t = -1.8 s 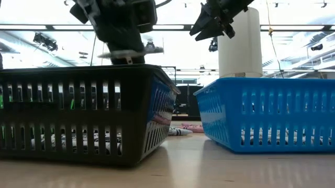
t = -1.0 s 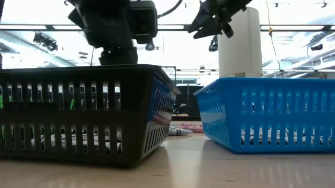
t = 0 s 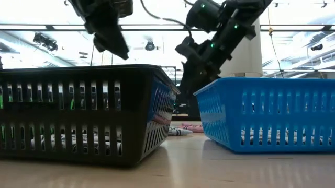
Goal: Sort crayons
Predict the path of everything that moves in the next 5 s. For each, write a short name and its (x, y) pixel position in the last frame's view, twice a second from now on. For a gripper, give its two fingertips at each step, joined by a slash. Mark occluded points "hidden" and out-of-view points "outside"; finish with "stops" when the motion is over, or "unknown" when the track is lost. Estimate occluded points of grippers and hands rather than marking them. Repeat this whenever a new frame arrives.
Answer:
red crayon: (187, 125) (187, 125) (187, 125) (187, 125) (190, 116) (196, 101) (204, 90) hidden hidden hidden hidden
robot's left gripper: (128, 58)/(128, 52) (121, 56)/(121, 51) (118, 57)/(118, 52) (129, 48)/(130, 41) (134, 42)/(135, 35) (132, 44)/(132, 37) (132, 46)/(132, 40) (133, 47)/(133, 43) stops
robot's right gripper: (179, 95)/(186, 99) (180, 117)/(187, 119) (182, 128)/(189, 128) (186, 128)/(186, 128) (190, 120)/(191, 121) (188, 102)/(189, 102) (211, 75)/(212, 76) (301, 58)/(302, 60) outside outside (282, 61)/(283, 68)

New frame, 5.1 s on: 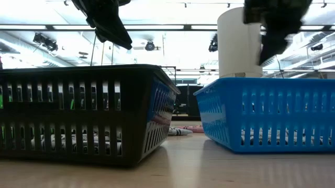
red crayon: hidden hidden hidden hidden hidden (193, 115) (183, 80) (156, 42) (153, 37) (152, 34) (151, 38)
robot's left gripper: (131, 48)/(131, 44) (134, 49)/(136, 44) (135, 48)/(136, 43) (135, 48)/(136, 43) (135, 49)/(137, 45) (135, 50)/(137, 45) (129, 55)/(130, 51) (138, 46)/(139, 42) (147, 36)/(148, 32) (148, 36)/(148, 36) (144, 38)/(145, 36)
robot's right gripper: (262, 61)/(262, 67) (211, 80)/(211, 82) (212, 121)/(212, 121) (225, 131)/(224, 130) (226, 131)/(226, 131) (214, 116)/(213, 116) (186, 83)/(186, 83) (162, 45)/(162, 45) (159, 40)/(159, 40) (156, 36)/(157, 37) (162, 40)/(163, 46)

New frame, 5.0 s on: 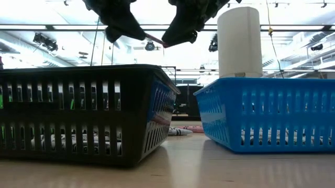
red crayon: (151, 38) (80, 43) (38, 46) hidden hidden hidden hidden hidden hidden hidden hidden
robot's left gripper: (144, 38)/(145, 36) (84, 45)/(83, 43) outside outside outside (2, 80)/outside (80, 72)/(71, 67) (100, 76)/(90, 74) (95, 72)/(92, 67) (106, 66)/(104, 59) (135, 99)/(136, 93)
robot's right gripper: (162, 40)/(163, 46) (165, 44)/(168, 52) (164, 45)/(168, 52) (158, 39)/(163, 47) (157, 38)/(163, 47) (157, 38)/(163, 47) (180, 58)/(186, 66) (190, 73)/(192, 80) (177, 77)/(179, 84) (178, 98)/(179, 102) (205, 76)/(207, 76)

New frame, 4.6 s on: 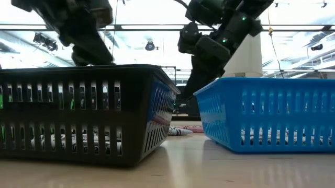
white crayon: (92, 137) (92, 137) (92, 137) (92, 136) (99, 136) stops
gray crayon: hidden hidden hidden (152, 128) (152, 128) (152, 128) (152, 128) (152, 127) (168, 107) (188, 82) (204, 62)
robot's left gripper: (113, 69)/(113, 62) (138, 104)/(139, 98) (157, 127)/(161, 125) (152, 131)/(153, 132) (153, 131)/(151, 130) (152, 118)/(151, 117) (148, 119)/(147, 120) (140, 128)/(139, 130) (135, 125)/(135, 125) (164, 67)/(164, 66) (207, 61)/(208, 60)
robot's right gripper: (181, 99)/(182, 101) (211, 70)/(214, 70) (217, 47)/(222, 50) (219, 48)/(223, 51) (218, 47)/(223, 51) (215, 45)/(221, 49) (214, 44)/(220, 48) (214, 44)/(219, 48) (211, 40)/(216, 46) (207, 34)/(213, 40) (222, 47)/(230, 50)

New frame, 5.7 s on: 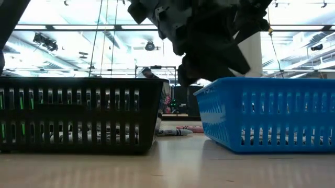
red crayon: (192, 128) (192, 128) (192, 128) (192, 128) (192, 128) (192, 128) (187, 105) (128, 85) (56, 66) (13, 55) hidden
robot's left gripper: (239, 84)/(247, 70) (199, 91)/(199, 88) (197, 111)/(198, 110) (202, 113)/(204, 113) (191, 127)/(192, 129) (189, 129)/(189, 130) (189, 105)/(189, 105) (138, 64)/(138, 63) (67, 61)/(67, 60) outside outside
robot's right gripper: (226, 41)/(233, 45) (228, 41)/(234, 45) (227, 39)/(234, 44) (224, 38)/(232, 43) (224, 37)/(231, 42) (223, 37)/(231, 42) (220, 39)/(227, 44) (216, 37)/(223, 42) (211, 36)/(218, 41) (205, 34)/(212, 39) (203, 34)/(210, 39)

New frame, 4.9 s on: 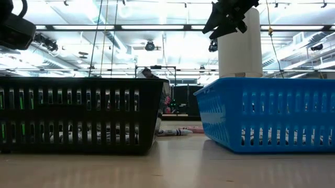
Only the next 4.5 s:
white crayon: (99, 136) (99, 136) (99, 136) (99, 136) (99, 136) (103, 136) (108, 135) stops
white crayon: hidden hidden hidden hidden hidden hidden hidden (136, 74) (115, 85) (120, 77)
robot's left gripper: outside outside (24, 79)/(23, 69) (82, 82)/(81, 75) (130, 106)/(127, 105) (133, 133)/(132, 133) (130, 128)/(130, 127) (123, 71)/(123, 70) (94, 89)/(93, 87) (103, 82)/(102, 81)
robot's right gripper: (203, 34)/(210, 39) (203, 34)/(210, 39) (200, 38)/(205, 44) (192, 43)/(198, 51) stops

